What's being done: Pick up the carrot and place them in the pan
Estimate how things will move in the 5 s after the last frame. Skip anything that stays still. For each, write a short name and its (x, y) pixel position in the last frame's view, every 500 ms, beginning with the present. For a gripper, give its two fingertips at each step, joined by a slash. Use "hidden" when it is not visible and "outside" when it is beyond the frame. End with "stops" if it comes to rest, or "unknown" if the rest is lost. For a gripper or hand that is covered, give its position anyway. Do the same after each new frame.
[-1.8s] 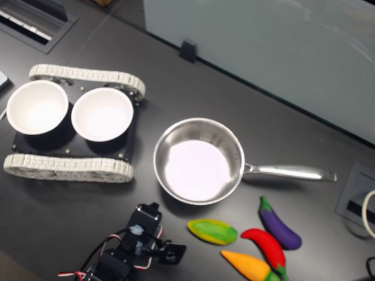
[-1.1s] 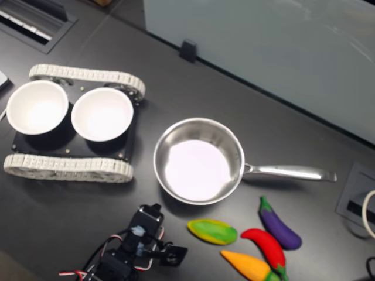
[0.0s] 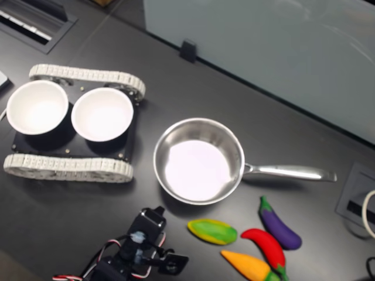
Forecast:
robot's right gripper: (166, 204)/(165, 204) (174, 207)/(173, 208) (177, 208)/(176, 208) (183, 208)/(182, 208) (184, 209)/(183, 209) (196, 205)/(195, 205) (215, 202)/(214, 203) (238, 219)/(237, 219) (247, 237)/(245, 237) (267, 253)/(251, 254) (278, 262)/(245, 264)

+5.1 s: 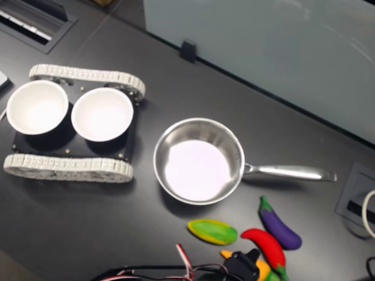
robot's right gripper: (279, 264)/(244, 267) (278, 268)/(237, 272) (274, 270)/(234, 274) (273, 272)/(235, 275) (274, 269)/(237, 273) (262, 268)/(241, 270) (252, 268)/(242, 269) (264, 266)/(239, 269) (251, 266)/(243, 268) (248, 266)/(245, 266) (252, 255)/(249, 255)

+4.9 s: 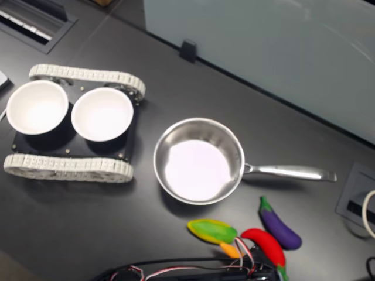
orange toy carrot: (249, 263) (255, 258) (267, 249) (260, 229) (247, 197) (230, 178) (214, 158) (206, 152) (203, 156) stops
robot's right gripper: (248, 256)/(246, 256) (262, 250)/(259, 250) (278, 238)/(275, 238) (273, 215)/(270, 215) (258, 184)/(255, 184) (239, 161)/(237, 162) (217, 140)/(215, 141) (211, 141)/(209, 142) (209, 150)/(207, 151) (213, 150)/(206, 154) (228, 126)/(195, 155)

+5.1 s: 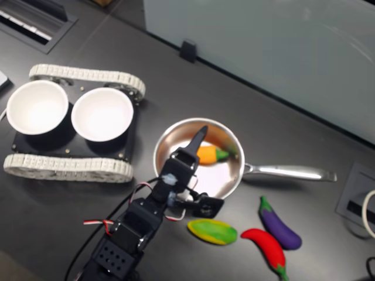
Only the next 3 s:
robot's right gripper: (226, 124)/(193, 154) (219, 127)/(185, 159) (194, 147)/(187, 154) (173, 166)/(173, 166) (168, 182)/(167, 183) (167, 196)/(166, 197) (166, 201)/(166, 202)

